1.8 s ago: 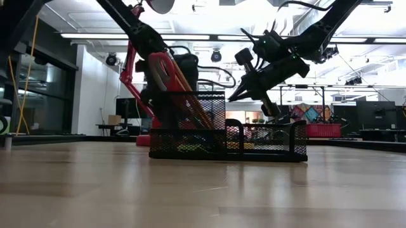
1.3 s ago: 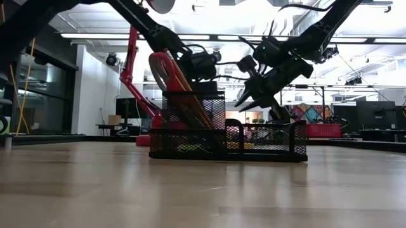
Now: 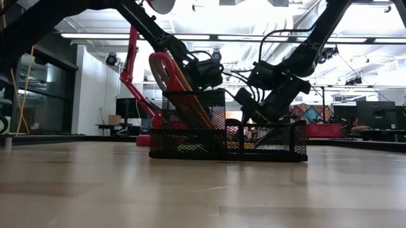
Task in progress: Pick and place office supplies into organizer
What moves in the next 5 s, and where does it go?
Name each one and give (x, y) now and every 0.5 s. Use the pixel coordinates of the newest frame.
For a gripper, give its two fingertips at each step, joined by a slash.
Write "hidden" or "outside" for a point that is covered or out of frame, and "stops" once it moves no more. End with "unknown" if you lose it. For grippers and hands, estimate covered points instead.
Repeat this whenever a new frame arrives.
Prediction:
yellow sticky note pad: (240, 146) (238, 145) (236, 144) (235, 130) (247, 90) (275, 72) (268, 96) (253, 118) (248, 131) (243, 144) (243, 144)
black mesh desk organizer: (223, 131) (223, 131) (223, 131) (223, 131) (223, 131) (223, 131) (219, 131) (214, 131) (209, 131) (204, 131) (204, 131)
robot's left gripper: (210, 144)/(210, 144) (210, 144)/(210, 144) (208, 145)/(208, 145) (203, 135)/(203, 135) (205, 93)/(205, 93) (206, 61)/(206, 61) (196, 52)/(196, 52) (203, 38)/(203, 38) (205, 34)/(205, 34) (206, 32)/(206, 32) (217, 16)/(217, 16)
robot's right gripper: (237, 137)/(253, 150) (232, 135)/(247, 148) (221, 138)/(230, 147) (222, 124)/(222, 125) (247, 89)/(248, 90) (284, 61)/(285, 61) (273, 84)/(274, 85) (251, 118)/(253, 120) (244, 113)/(264, 125) (229, 95)/(252, 112) (325, 79)/(353, 90)

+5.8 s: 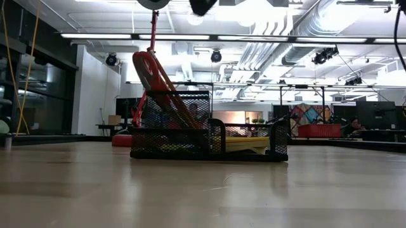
light blue sticky note pad: hidden hidden hidden hidden hidden hidden hidden (402, 171) (395, 166) (370, 129) (291, 81)
robot's left gripper: outside outside (352, 14)/(352, 14) outside outside outside outside outside outside outside outside
robot's right gripper: outside outside outside outside outside outside outside outside outside (404, 132)/(405, 133) (292, 79)/(292, 80)

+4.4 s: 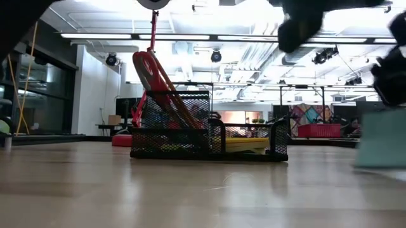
light blue sticky note pad: (386, 139) (307, 91) (258, 66) (241, 74) (236, 98) (241, 110) (247, 128) (246, 138) stops
robot's left gripper: outside outside outside outside outside outside outside outside outside outside (145, 7)/(145, 7)
robot's right gripper: outside (306, 82)/(306, 82) (258, 67)/(258, 67) (232, 73)/(232, 73) (237, 98)/(238, 99) (230, 105)/(245, 116) (224, 85)/(246, 104) (198, 30)/(211, 47) outside/(206, 13) outside (303, 16)/(301, 34)

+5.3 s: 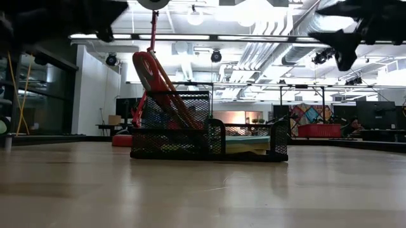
robot's left gripper: outside (117, 15)/(116, 15) (118, 30)/(117, 29) (94, 37)/(94, 37) (89, 24)/(88, 24) (80, 19)/(79, 19) stops
robot's right gripper: (314, 16)/(307, 36) (321, 22)/(313, 40) (321, 42)/(314, 58) (322, 56)/(316, 71) (322, 59)/(316, 73) (322, 60)/(316, 74) (325, 40)/(318, 56) stops

